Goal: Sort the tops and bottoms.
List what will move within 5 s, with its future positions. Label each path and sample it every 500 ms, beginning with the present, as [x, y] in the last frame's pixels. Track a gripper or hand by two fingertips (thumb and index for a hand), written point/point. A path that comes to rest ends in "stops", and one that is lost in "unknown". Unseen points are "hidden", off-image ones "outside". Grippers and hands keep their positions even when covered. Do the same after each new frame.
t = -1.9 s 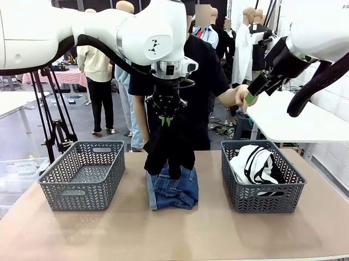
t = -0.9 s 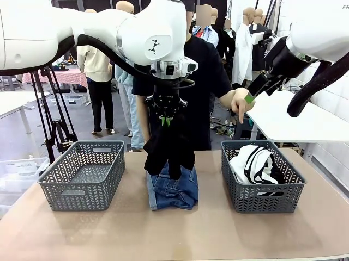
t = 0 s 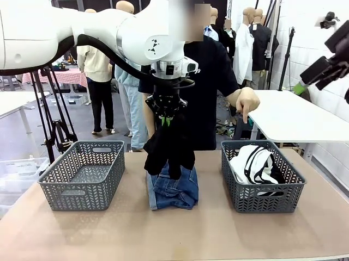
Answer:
black garment: [170, 147] [184, 139] [204, 130] [225, 121] [244, 130] [253, 138] [254, 142] [257, 156] [257, 162] stops
robot's left gripper: [167, 124]/[165, 124] [181, 119]/[179, 118] [217, 100]/[215, 100] [219, 101]/[217, 101] [237, 108]/[236, 108] [253, 119]/[251, 120] [252, 122]/[251, 123] [256, 147]/[254, 147] [249, 164]/[247, 164] [251, 164]/[250, 164] [257, 154]/[251, 155]

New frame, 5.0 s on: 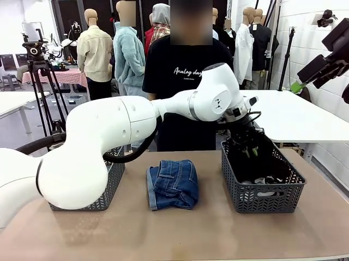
robot's left gripper: [257, 154]/[251, 155] [259, 145]/[242, 148] [264, 137]/[240, 142] [264, 139]/[240, 144] [264, 139]/[240, 144] [264, 139]/[240, 144] [263, 140]/[238, 145] [238, 135]/[213, 132] [215, 125]/[188, 118] [216, 128]/[189, 121] [196, 119]/[170, 119]

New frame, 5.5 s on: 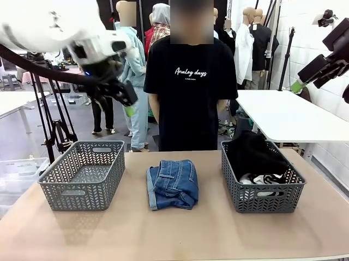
robot's left gripper: [134, 117]/[111, 112] [123, 103]/[98, 96] [121, 105]/[95, 98] [121, 109]/[95, 103] stops
robot's right gripper: [315, 87]/[294, 90] [315, 87]/[294, 90] [315, 87]/[294, 90] [315, 87]/[294, 90] [299, 89]/[279, 92] [237, 116]/[222, 119] [238, 123]/[224, 126] [220, 139]/[203, 143] [202, 149]/[184, 157] [192, 163]/[175, 173] [197, 166]/[178, 173]

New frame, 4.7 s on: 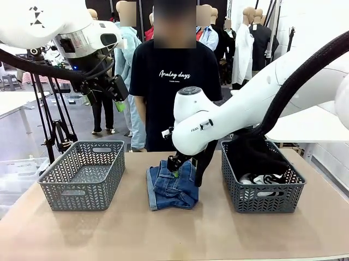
blue denim shorts: [173, 184] [173, 185] [173, 185] [172, 185] [171, 184] [172, 157] [174, 145] [176, 134] stops
robot's right gripper: [194, 165]/[176, 174] [198, 169]/[180, 175] [196, 173]/[178, 177] [190, 175]/[182, 177] [185, 173]/[182, 174] [181, 137]/[177, 138] [184, 112]/[180, 112] [183, 115]/[179, 116] stops

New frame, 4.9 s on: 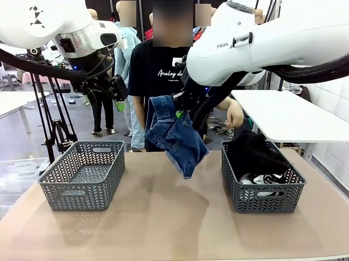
blue denim shorts: [176, 134] [176, 134] [176, 134] [176, 132] [186, 113] [209, 90] [223, 99] [231, 108] [249, 123] [255, 132] [257, 141]
hand on the right: [228, 123]/[227, 129] [245, 103]/[250, 111] [246, 107]/[253, 116] [245, 109]/[252, 120] [249, 109]/[255, 121] [252, 110]/[256, 121] [248, 119]/[250, 129] outside outside outside outside
robot's right gripper: [183, 115]/[179, 115] [183, 115]/[179, 115] [183, 115]/[179, 115] [183, 115]/[179, 115] [188, 91]/[184, 91] [223, 70]/[219, 70] [230, 76]/[226, 76] [244, 82]/[240, 81] [262, 95]/[258, 95] [260, 118]/[256, 117] [261, 123]/[257, 122]

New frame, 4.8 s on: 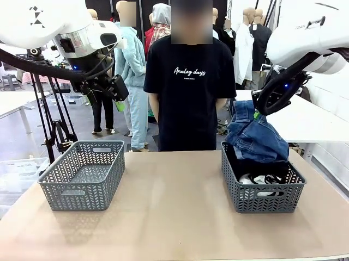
black garment: [256, 160] [256, 163] [256, 166] stops
blue denim shorts: [256, 136] [259, 148] [262, 158] [263, 160] [263, 161] [263, 159] stops
robot's right gripper: [260, 118]/[256, 118] [259, 141]/[255, 140] [259, 158]/[256, 157] [258, 168]/[254, 168] [258, 154]/[254, 154] [262, 148]/[250, 147] [269, 143]/[246, 141] stops

